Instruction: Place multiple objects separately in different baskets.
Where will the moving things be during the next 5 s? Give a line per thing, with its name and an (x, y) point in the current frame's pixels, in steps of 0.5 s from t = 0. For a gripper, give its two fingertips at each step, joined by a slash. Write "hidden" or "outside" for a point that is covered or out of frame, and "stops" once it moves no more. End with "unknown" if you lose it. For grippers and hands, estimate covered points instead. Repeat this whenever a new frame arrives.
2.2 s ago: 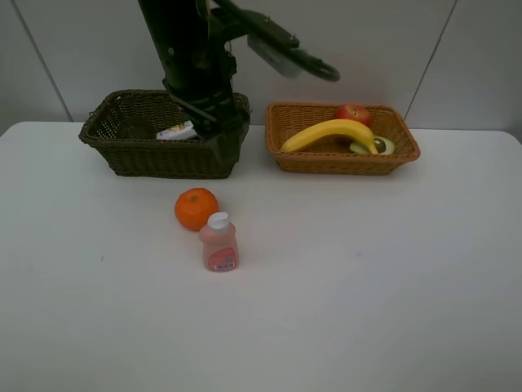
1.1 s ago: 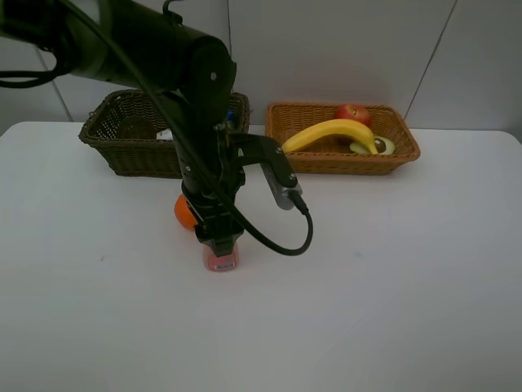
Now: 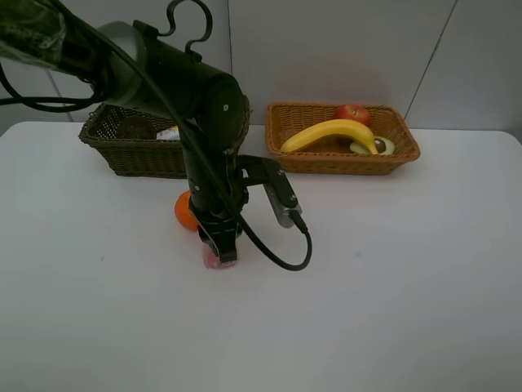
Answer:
pink bottle with white cap: (218, 241) (220, 240) (219, 243) (212, 234) (192, 201) (181, 144) (171, 87) (174, 95) (169, 95) (168, 94) (162, 102)
black robot gripper: (228, 261)/(219, 243) (230, 261)/(222, 243) (230, 261)/(221, 244) (222, 250)/(213, 233) (197, 207)/(189, 192) (188, 156)/(181, 142) (179, 106)/(172, 91) (183, 120)/(176, 100) (178, 122)/(172, 101) (177, 121)/(170, 100) (179, 121)/(171, 96)

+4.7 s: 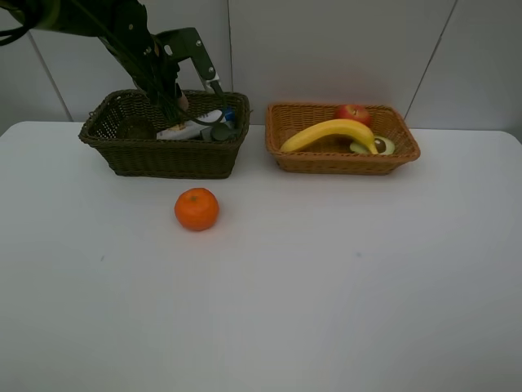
pink bottle with white cap: (168, 94) (156, 108) (146, 112) (136, 115) (136, 115) (136, 115) hidden hidden hidden hidden hidden
black robot gripper: (177, 121)/(170, 100) (180, 122)/(171, 93) (180, 122)/(171, 91) (180, 121)/(171, 90) (171, 92)/(158, 67) (159, 99)/(136, 74) (159, 145)/(124, 121) (178, 181)/(138, 160) (196, 207)/(154, 190) (205, 213)/(164, 197) (214, 216)/(173, 199)

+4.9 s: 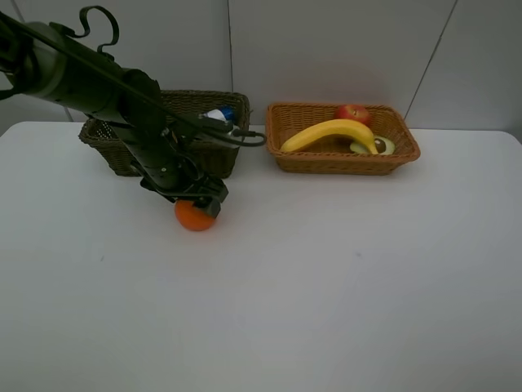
orange fruit: (197, 209) (197, 209) (197, 209) (197, 209) (196, 209) (196, 210) (193, 211) (185, 207) (207, 179) (252, 131) (287, 105)
black robot gripper: (214, 216)/(173, 199) (215, 214)/(175, 197) (215, 216)/(175, 200) (215, 220)/(175, 204) (214, 224)/(175, 208) (213, 225)/(174, 208) (210, 226)/(172, 209) (203, 223)/(164, 205) (228, 195)/(186, 174) (271, 147)/(234, 123) (304, 125)/(275, 98)

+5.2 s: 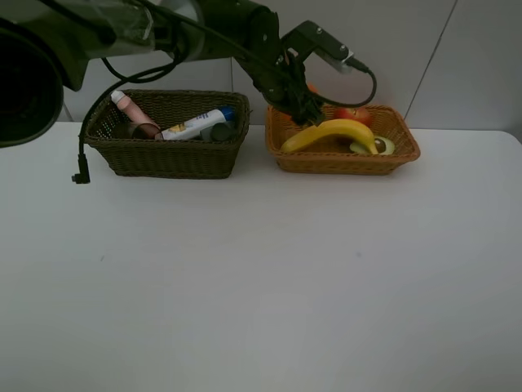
orange fruit: (299, 99) (299, 101) (298, 104) (298, 104) (298, 105) (297, 120) (297, 125) stops
black robot gripper: (314, 124)/(290, 94) (312, 130)/(290, 97) (309, 136)/(290, 100) (310, 137)/(290, 101) (310, 137)/(290, 101) (311, 137)/(290, 100) (311, 137)/(290, 100) (308, 133)/(286, 96) (299, 113)/(273, 84) (265, 119)/(230, 90) (207, 148)/(162, 119)

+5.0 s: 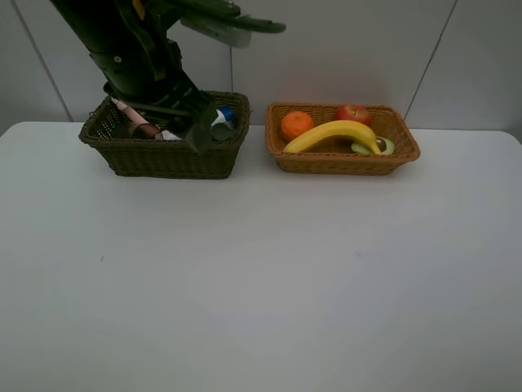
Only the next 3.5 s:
black robot gripper: (201, 151)/(155, 122) (107, 239)/(50, 239) (33, 313)/(0, 325) outside outside outside outside outside

